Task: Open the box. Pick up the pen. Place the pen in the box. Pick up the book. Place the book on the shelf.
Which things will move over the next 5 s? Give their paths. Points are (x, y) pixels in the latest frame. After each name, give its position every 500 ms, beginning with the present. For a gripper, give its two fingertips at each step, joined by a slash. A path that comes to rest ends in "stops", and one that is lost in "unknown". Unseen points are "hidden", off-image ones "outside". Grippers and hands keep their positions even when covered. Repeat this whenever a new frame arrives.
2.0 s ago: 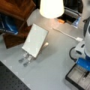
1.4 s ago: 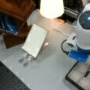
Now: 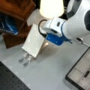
gripper: (48, 34)/(60, 41) (46, 33)/(55, 39) (44, 34)/(52, 39) (44, 33)/(51, 38) (43, 32)/(50, 38) (44, 35)/(50, 41) (43, 35)/(49, 40) (43, 34)/(48, 39) (44, 35)/(47, 38) (46, 37)/(46, 37) (47, 38)/(47, 38)

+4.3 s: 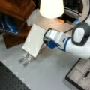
white book: (35, 40) (35, 40) (35, 40) (35, 40) (35, 40) (35, 40) (35, 40) (35, 40) (34, 41) (31, 40) (29, 36)
gripper: (46, 37)/(46, 37) (47, 37)/(47, 37) (47, 37)/(48, 38) (45, 35)/(50, 40) (42, 33)/(47, 38) (41, 32)/(46, 37) (40, 32)/(46, 37) (41, 34)/(44, 36) (42, 35)/(42, 36) (39, 34)/(40, 35) (37, 30)/(37, 30)

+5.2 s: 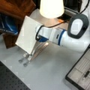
white book: (29, 35) (34, 31) (37, 23) (40, 14) (39, 9) (38, 5) (36, 3) (34, 2) (32, 1) (31, 1) (29, 1)
gripper: (37, 29)/(37, 29) (42, 26)/(42, 26) (47, 13)/(47, 14) (50, 7)/(51, 7) (52, 2)/(52, 2) outside outside outside outside outside outside

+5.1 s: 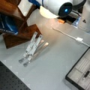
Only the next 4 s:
white book: (29, 1) (28, 2) (28, 3) stops
gripper: outside outside outside outside outside/(54, 4) (49, 5)/(61, 13) (51, 15)/(64, 23) (50, 20)/(61, 27) (51, 22)/(62, 29)

